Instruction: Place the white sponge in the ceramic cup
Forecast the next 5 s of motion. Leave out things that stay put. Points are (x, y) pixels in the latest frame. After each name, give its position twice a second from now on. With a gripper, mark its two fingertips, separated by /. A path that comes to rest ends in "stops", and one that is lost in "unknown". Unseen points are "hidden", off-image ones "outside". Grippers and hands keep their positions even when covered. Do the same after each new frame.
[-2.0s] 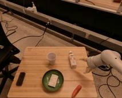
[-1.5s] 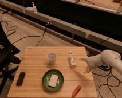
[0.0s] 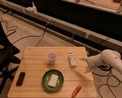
white sponge: (53, 81) (53, 81) (53, 81) (53, 81) (53, 81) (53, 81) (53, 81) (53, 81) (53, 81) (54, 75) (57, 67)
robot's right gripper: (84, 73)/(80, 60) (76, 74)/(69, 61) (63, 78)/(53, 68) (58, 83)/(46, 75) (58, 84)/(46, 76) (55, 84)/(44, 77) (55, 84)/(44, 78) (57, 85)/(47, 78) (54, 84)/(50, 81) (53, 77)/(53, 76) (58, 67)/(58, 66)

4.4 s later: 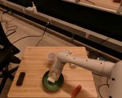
white sponge: (53, 77) (57, 68) (58, 64) (60, 60) (55, 57) (50, 53) (51, 53) (51, 53) (51, 54) (52, 55) (52, 55)
robot's right gripper: (53, 78)/(52, 78) (57, 69)/(56, 68) (59, 65)/(59, 64) (60, 62)/(59, 61) (52, 56)/(52, 56) (49, 54)/(48, 53) (51, 55)/(50, 53) (53, 59)/(49, 51) (54, 60)/(48, 50) stops

